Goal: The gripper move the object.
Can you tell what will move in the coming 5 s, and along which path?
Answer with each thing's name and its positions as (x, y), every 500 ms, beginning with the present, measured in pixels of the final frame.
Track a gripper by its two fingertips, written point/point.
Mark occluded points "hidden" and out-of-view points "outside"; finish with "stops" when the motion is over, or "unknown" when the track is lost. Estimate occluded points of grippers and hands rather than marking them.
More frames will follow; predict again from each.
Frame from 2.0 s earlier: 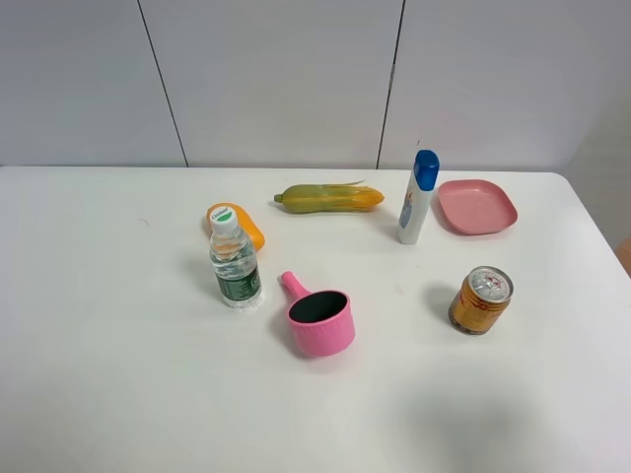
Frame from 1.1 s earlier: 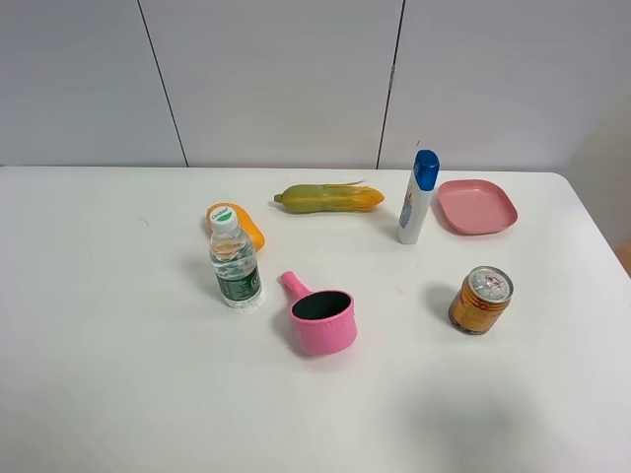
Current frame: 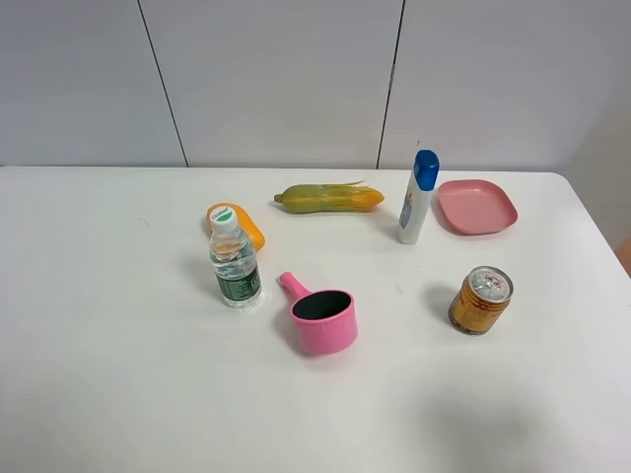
black robot gripper: outside outside outside (536, 190)/(613, 181) (477, 140)/(554, 128) (430, 160)/(493, 153) (402, 175)/(459, 166) (392, 185)/(447, 178) (394, 189)/(439, 182) (400, 190)/(432, 183) (405, 189)/(428, 183)

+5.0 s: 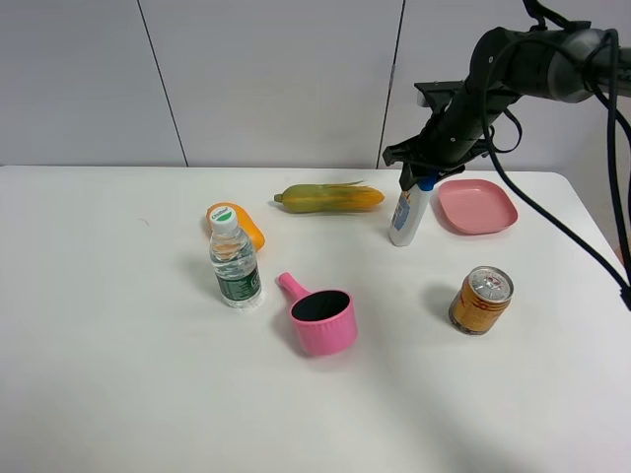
white shampoo bottle with blue cap: (413, 202) (413, 203) (416, 205) (444, 180) (463, 174) (500, 147) (509, 127) (549, 154) (594, 195) (582, 210) (553, 219)
black robot gripper: (405, 189)/(428, 183) (405, 190)/(428, 183) (408, 190)/(431, 183) (433, 164)/(456, 157) (454, 157)/(477, 150) (491, 129)/(515, 121) (504, 106)/(527, 99) (540, 132)/(566, 124) (585, 171)/(609, 163) (573, 188)/(596, 179) (545, 202)/(567, 193)

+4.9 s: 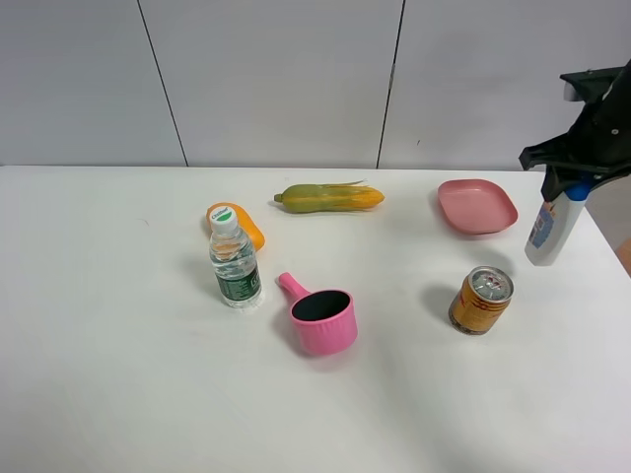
white shampoo bottle with blue cap: (556, 218) (539, 224) (525, 222) (519, 230) (518, 230) (518, 231) (518, 230) (517, 229) (512, 221) stops
black robot gripper: (547, 200)/(570, 192) (531, 210)/(549, 200) (518, 209)/(535, 199) (512, 218)/(528, 207) (511, 218)/(527, 207) (511, 219)/(527, 209) (512, 220)/(528, 209) (512, 220)/(531, 209) (501, 227)/(539, 217) (498, 215)/(554, 206) (516, 172)/(589, 162)

